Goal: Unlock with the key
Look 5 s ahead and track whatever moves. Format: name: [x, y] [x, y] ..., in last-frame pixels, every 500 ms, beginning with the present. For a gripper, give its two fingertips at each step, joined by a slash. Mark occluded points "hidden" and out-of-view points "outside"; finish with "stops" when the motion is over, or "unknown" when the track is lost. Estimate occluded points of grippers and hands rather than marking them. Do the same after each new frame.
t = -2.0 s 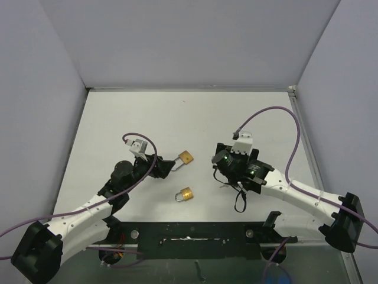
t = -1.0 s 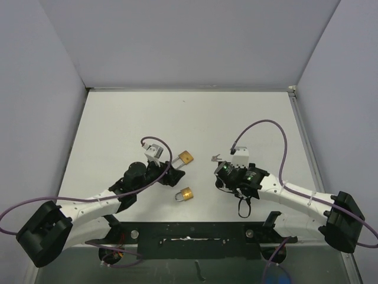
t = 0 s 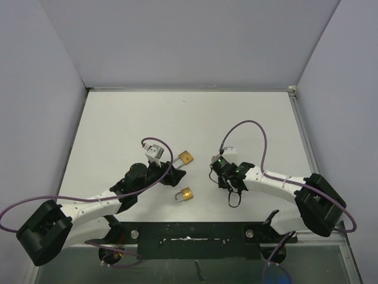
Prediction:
robot's left gripper: [173, 166]/[185, 172] [173, 166]/[185, 172] [173, 166]/[185, 172] [179, 167]/[190, 175] [189, 172]/[200, 185] [198, 173]/[208, 185] [203, 168]/[208, 175] [207, 172]/[212, 180] [210, 172]/[212, 175] [210, 173]/[211, 175] [207, 171]/[208, 173]
robot's right gripper: [222, 183]/[227, 182] [223, 184]/[225, 184] [224, 184]/[226, 184] [221, 168]/[223, 168] [218, 166]/[220, 166] [211, 162]/[212, 162] [205, 167]/[206, 167] [204, 167]/[206, 167] [204, 168]/[205, 168] [206, 167]/[208, 167] [207, 169]/[214, 168]

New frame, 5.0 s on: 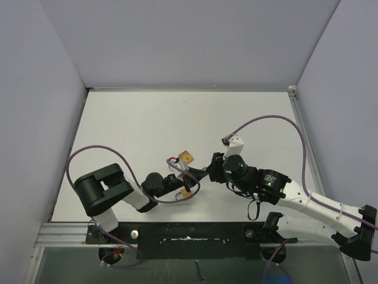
single small silver key: [206, 170] [201, 164] [200, 180] [200, 177] hidden hidden [201, 176] [214, 168] [225, 163] stops
robot's left gripper: [207, 171]/[207, 172] [204, 168]/[205, 169] [201, 187]/[201, 188] [203, 184]/[203, 185] [204, 182]/[204, 183] [204, 182]/[203, 183] [201, 175]/[200, 182] [190, 165]/[197, 173] [181, 182]/[193, 191] [180, 188]/[190, 199] [184, 189]/[193, 200]
robot's right gripper: [207, 169]/[215, 167] [212, 172]/[224, 168] [210, 166]/[220, 161] [199, 171]/[204, 165] [199, 174]/[203, 170] [198, 172]/[199, 170] [200, 171]/[201, 170] [213, 163]/[214, 162] [225, 158]/[227, 158] stops

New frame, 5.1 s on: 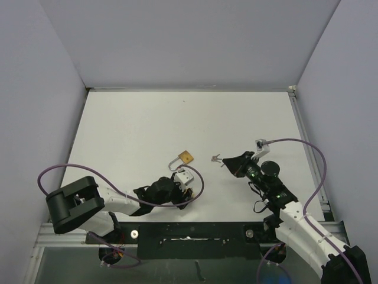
small brass padlock with short shackle: [187, 195] [189, 195] [191, 195] [193, 196] [194, 197] [196, 199] hidden hidden [199, 182] stops
robot's left gripper: [185, 189]/[193, 199] [187, 189]/[195, 200] [191, 189]/[200, 199] [189, 194]/[199, 204] [193, 192]/[204, 202] [190, 195]/[201, 204] [191, 195]/[200, 202] [183, 192]/[192, 200] [199, 175]/[208, 184] [197, 174]/[205, 183] [200, 173]/[208, 183]
robot's right gripper: [224, 159]/[225, 159] [223, 160]/[224, 160] [223, 160]/[224, 160] [223, 161]/[224, 161] [223, 160]/[225, 160] [223, 161]/[224, 161] [223, 161]/[225, 161] [223, 161]/[225, 161] [217, 165]/[218, 165] [219, 159]/[220, 159] [218, 159]/[219, 159]

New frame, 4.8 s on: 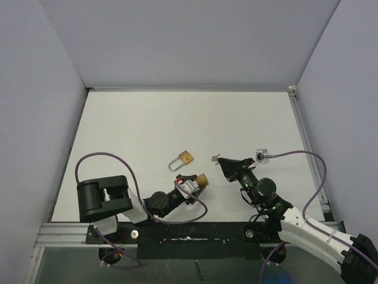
small brass padlock with short shackle: [200, 182] [204, 177] [205, 174] [204, 173] [205, 174] [205, 174] [204, 174] [204, 174] [206, 169] stops
single small silver key: [218, 163] [216, 165] [214, 166] [214, 167] [214, 169] [214, 170] [214, 171] [213, 171] [215, 165] stops
robot's left gripper: [198, 176]/[205, 186] [202, 171]/[210, 181] [202, 168]/[210, 177] [201, 168]/[210, 177] [203, 167]/[210, 177] [203, 167]/[210, 178] [202, 168]/[209, 178] [202, 168]/[208, 179] [204, 163]/[211, 173] stops
robot's right gripper: [219, 158]/[220, 158] [217, 159]/[218, 159] [215, 162]/[217, 162] [214, 163]/[215, 162] [215, 164]/[216, 163] [216, 164]/[217, 164] [214, 167]/[215, 166] [214, 168]/[215, 167] [215, 162]/[217, 162] [214, 159]/[216, 159] [213, 160]/[214, 159]

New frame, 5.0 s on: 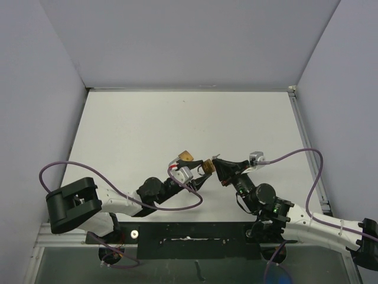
small brass padlock with short shackle: [207, 167] [206, 168] [208, 164] [202, 166] [202, 170] [201, 174] [201, 177] [202, 178] [202, 179] [201, 175] [201, 172]
single small silver key: [214, 163] hidden hidden [209, 161] [210, 165] [210, 171] [210, 173] [211, 174] hidden [209, 170] [209, 167]
robot's left gripper: [204, 162]/[211, 172] [204, 162]/[211, 173] [205, 159]/[213, 169] [199, 161]/[207, 170] [200, 166]/[207, 175] [199, 170]/[206, 180] [197, 173]/[204, 183] [200, 172]/[207, 182] [199, 174]/[205, 185] [199, 171]/[206, 181] [200, 168]/[207, 177]
robot's right gripper: [213, 160]/[214, 159] [209, 161]/[211, 161] [210, 161]/[216, 159] [221, 160]/[227, 158] [216, 159]/[221, 158] [209, 160]/[222, 156] [216, 165]/[230, 160] [214, 169]/[228, 163] [210, 171]/[223, 163] [224, 159]/[240, 156] [214, 162]/[225, 159]

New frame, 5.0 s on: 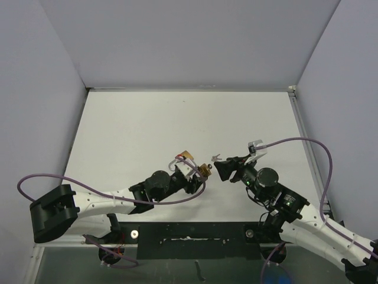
small brass padlock with short shackle: [201, 172] [204, 171] [205, 170] [206, 169] [207, 168] [206, 166] hidden hidden hidden [204, 161] [203, 164]
single small silver key: [209, 167] hidden hidden [213, 162] [213, 162] [213, 160] hidden hidden hidden [211, 156] [211, 160]
robot's left gripper: [200, 168]/[207, 177] [205, 166]/[212, 175] [205, 165]/[212, 174] [205, 164]/[212, 173] [204, 164]/[212, 173] [204, 163]/[212, 172] [204, 160]/[212, 168] [204, 161]/[213, 169] [206, 162]/[215, 170] [201, 158]/[209, 166] [200, 162]/[207, 170]
robot's right gripper: [215, 162]/[226, 158] [207, 162]/[215, 160] [209, 161]/[214, 159] [211, 160]/[214, 159] [212, 159]/[214, 159] [212, 159]/[214, 158] [212, 155]/[214, 155] [214, 155]/[216, 156] [212, 152]/[225, 156] [220, 154]/[232, 156] [216, 158]/[229, 158]

